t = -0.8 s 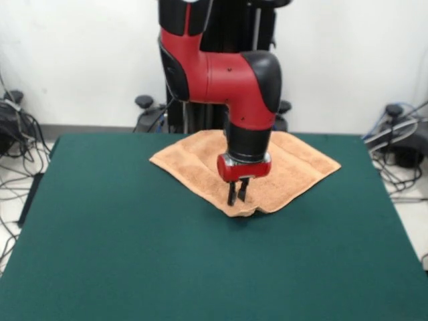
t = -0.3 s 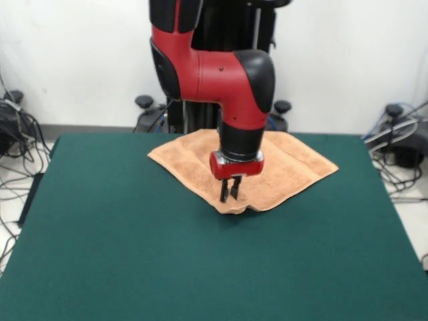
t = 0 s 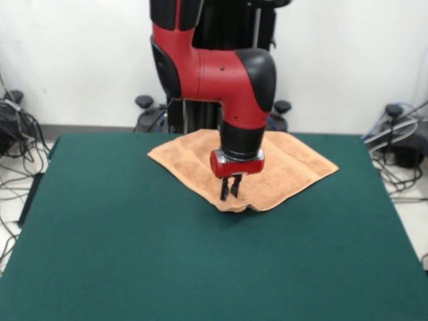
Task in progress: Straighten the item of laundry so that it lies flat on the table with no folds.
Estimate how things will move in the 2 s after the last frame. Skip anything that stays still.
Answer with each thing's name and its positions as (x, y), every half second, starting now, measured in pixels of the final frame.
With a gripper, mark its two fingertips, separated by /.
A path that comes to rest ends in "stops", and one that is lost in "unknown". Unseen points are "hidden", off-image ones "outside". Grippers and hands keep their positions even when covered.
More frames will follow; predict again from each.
orange towel: (241, 166) (245, 167) (249, 171) stops
gripper: (229, 198)/(228, 198) (237, 197)/(237, 197) (249, 207)/(249, 207) (248, 210)/(248, 210) (248, 211)/(247, 211)

